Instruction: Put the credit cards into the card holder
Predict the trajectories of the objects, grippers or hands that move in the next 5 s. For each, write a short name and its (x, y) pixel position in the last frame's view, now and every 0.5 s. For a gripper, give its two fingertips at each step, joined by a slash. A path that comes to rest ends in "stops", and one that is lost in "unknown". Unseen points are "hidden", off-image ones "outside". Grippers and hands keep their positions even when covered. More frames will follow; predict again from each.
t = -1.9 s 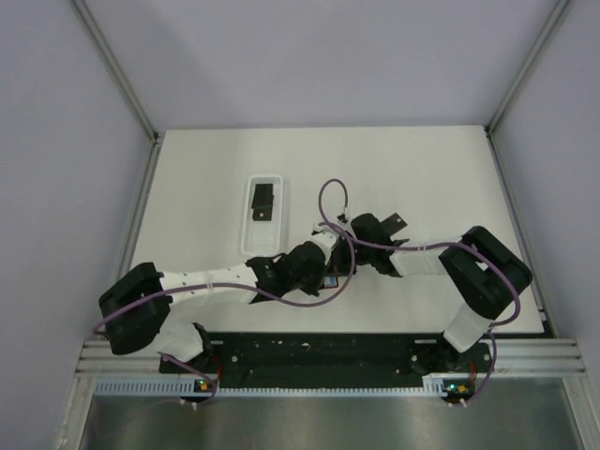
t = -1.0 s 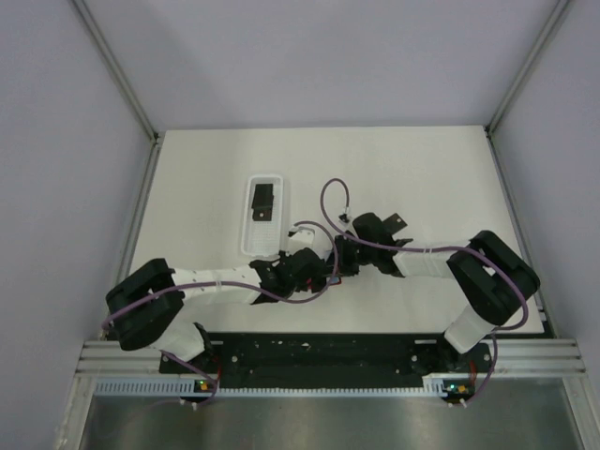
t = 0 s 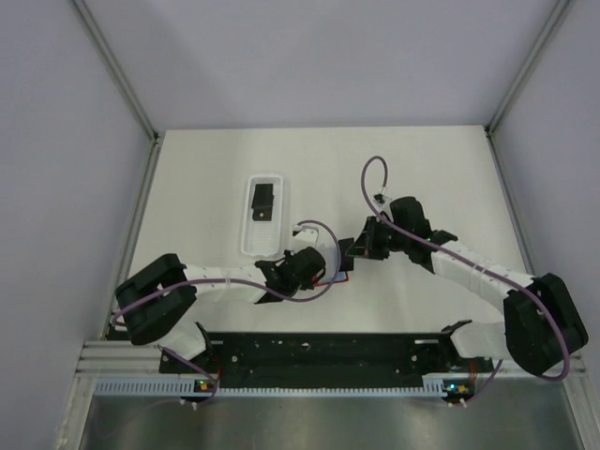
black credit card: (346, 254) (350, 260) (351, 265) (351, 263) (351, 262) (351, 260) (349, 262) (347, 264) (346, 265) stops
robot's right gripper: (347, 253)/(347, 253) (351, 258)/(351, 258) (352, 263)/(352, 263) (351, 265)/(351, 265) (349, 262)/(349, 262) (352, 258)/(352, 258) (350, 263)/(350, 263) (348, 264)/(348, 264) (347, 263)/(347, 263) stops

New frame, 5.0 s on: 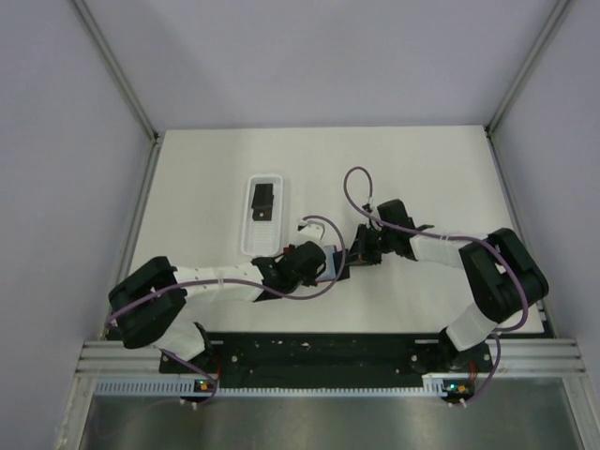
robot's left gripper: (312, 269)/(312, 269) (335, 250)/(335, 250) (340, 258)/(340, 258) (326, 264)/(326, 264) (319, 267)/(319, 267) (296, 274)/(296, 274) (288, 260)/(288, 260) (332, 250)/(332, 250) (336, 254)/(336, 254) (333, 258)/(333, 258) (330, 264)/(330, 264)

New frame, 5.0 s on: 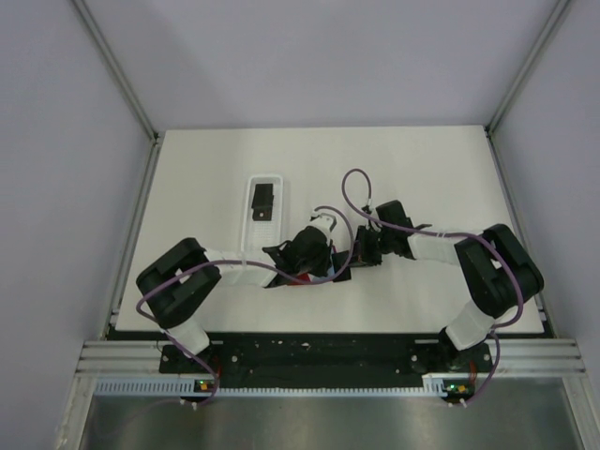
black credit card: (341, 265) (341, 265) (341, 265) (340, 265) (336, 265) (332, 265) (330, 266) (328, 266) (323, 268) (319, 270) (307, 272)
robot's left gripper: (330, 264)/(330, 264) (327, 265)/(327, 265) (319, 268)/(319, 268) (313, 270)/(313, 270) (312, 270)/(312, 270) (312, 270)/(312, 270) (311, 271)/(311, 271) (291, 273)/(291, 273) (277, 278)/(277, 278) stops
robot's right gripper: (344, 265)/(344, 265) (344, 265)/(344, 265) (343, 265)/(343, 265) (344, 264)/(344, 264) (346, 255)/(346, 255) (327, 261)/(327, 261) (330, 264)/(330, 264) (330, 265)/(330, 265) (328, 265)/(328, 265) (319, 267)/(319, 267) (306, 270)/(306, 270)

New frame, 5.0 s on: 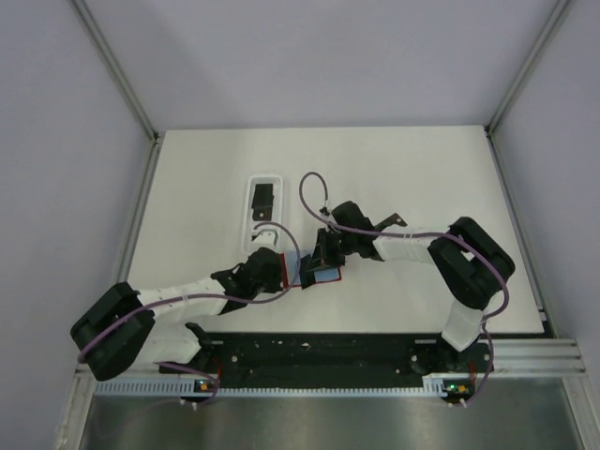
black credit card: (307, 272) (304, 272) (304, 272) (309, 266) (314, 260) (315, 261) stops
robot's left gripper: (280, 277)/(280, 277) (281, 267)/(281, 267) (289, 269)/(289, 269) stops
robot's right gripper: (306, 270)/(306, 270) (305, 270)/(305, 270) (305, 270)/(305, 270) (312, 260)/(312, 260) (314, 257)/(314, 257) (316, 259)/(316, 259) (314, 260)/(314, 260) stops

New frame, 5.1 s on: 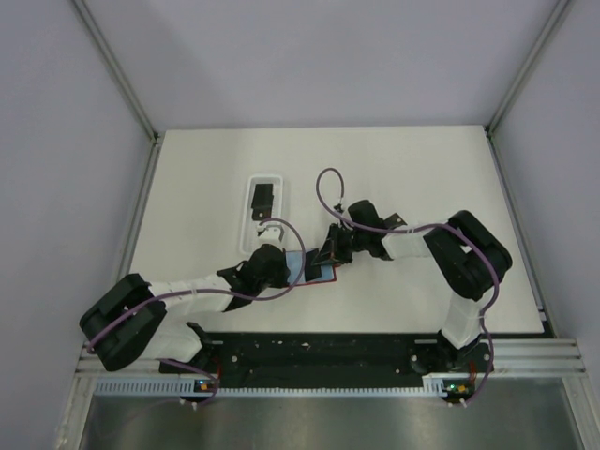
red card holder with blue sleeves: (308, 267) (308, 267) (308, 267) (307, 267) (300, 269) (300, 269) (302, 270) (307, 271) (313, 269) (320, 269) (333, 268)
black credit card: (312, 264) (311, 264) (308, 264) (306, 264) (300, 266) (299, 267) (302, 268) (305, 268) (306, 267) (314, 267) (326, 267)
robot's left gripper: (287, 271)/(287, 271) (287, 271)/(287, 271) (287, 271)/(287, 271) (287, 271)/(287, 271) (286, 271)/(286, 271) (264, 267)/(268, 267) (267, 268)/(267, 268) (276, 267)/(276, 267) (280, 269)/(280, 269) (286, 272)/(286, 272) (289, 272)/(289, 272)
robot's right gripper: (313, 263)/(313, 263) (311, 263)/(311, 263) (309, 264)/(309, 264) (306, 263)/(306, 263) (299, 265)/(299, 265) (299, 266)/(299, 266) (299, 266)/(299, 266) (306, 267)/(306, 267) (305, 266)/(305, 266) (309, 263)/(315, 264) (320, 263)/(330, 263)

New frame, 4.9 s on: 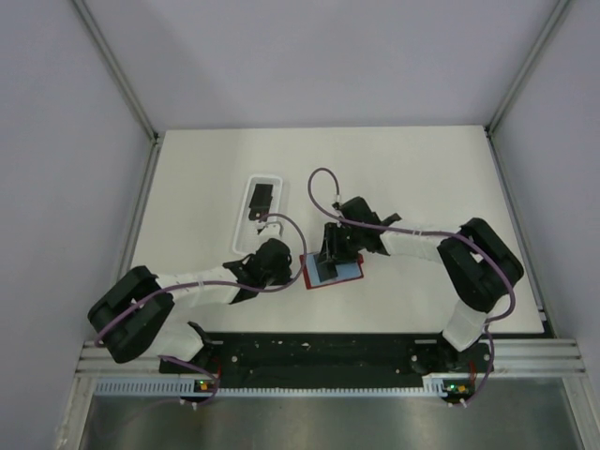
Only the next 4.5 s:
robot's left gripper: (289, 272)/(289, 272) (290, 272)/(290, 272) (292, 273)/(292, 273) (305, 273)/(305, 273) (312, 272)/(312, 272) (307, 274)/(307, 274) (305, 270)/(305, 270) (313, 275)/(313, 275) stops
robot's right gripper: (318, 263)/(328, 263) (331, 259)/(342, 258) (344, 259)/(344, 259) (344, 260)/(344, 260) (337, 263)/(337, 263) (335, 264)/(335, 264) stops

